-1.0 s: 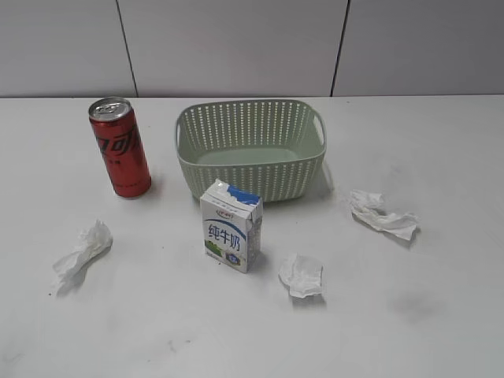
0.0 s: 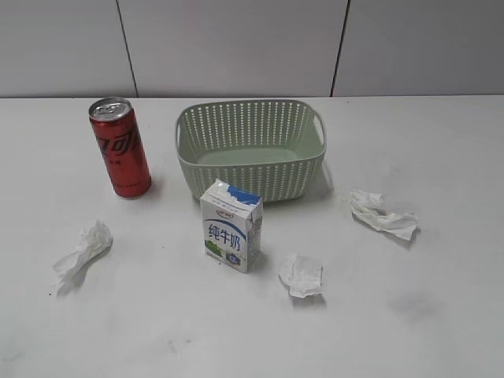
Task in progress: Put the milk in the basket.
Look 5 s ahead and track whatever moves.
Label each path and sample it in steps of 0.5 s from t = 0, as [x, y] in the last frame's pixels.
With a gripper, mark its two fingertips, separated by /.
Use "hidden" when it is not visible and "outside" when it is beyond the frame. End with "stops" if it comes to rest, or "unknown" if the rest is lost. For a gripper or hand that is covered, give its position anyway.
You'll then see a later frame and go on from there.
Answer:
white and blue milk carton: [232, 226] [232, 226] [232, 226] [232, 226] [233, 227] [237, 220] [231, 179] [255, 108] [265, 134] [260, 145] [260, 145]
robot's right gripper: outside [425, 133]/[476, 113] [252, 173]/[293, 139] [223, 210]/[258, 177] [220, 236]/[251, 205] [228, 236]/[246, 219] [221, 186]/[239, 170] [249, 98]/[268, 82] [261, 145]/[278, 131] [245, 147]/[275, 125] [293, 3]/outside

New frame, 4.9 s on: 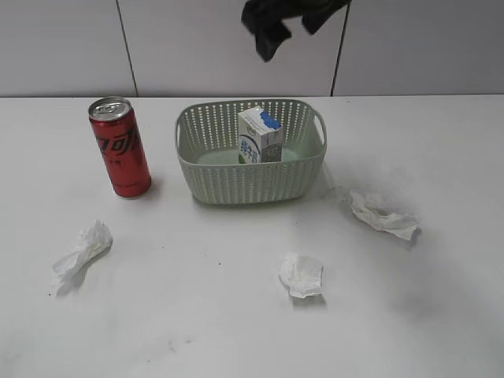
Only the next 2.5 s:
robot's right gripper: [275, 46]/[317, 20] [373, 29]/[428, 2] outside outside stops

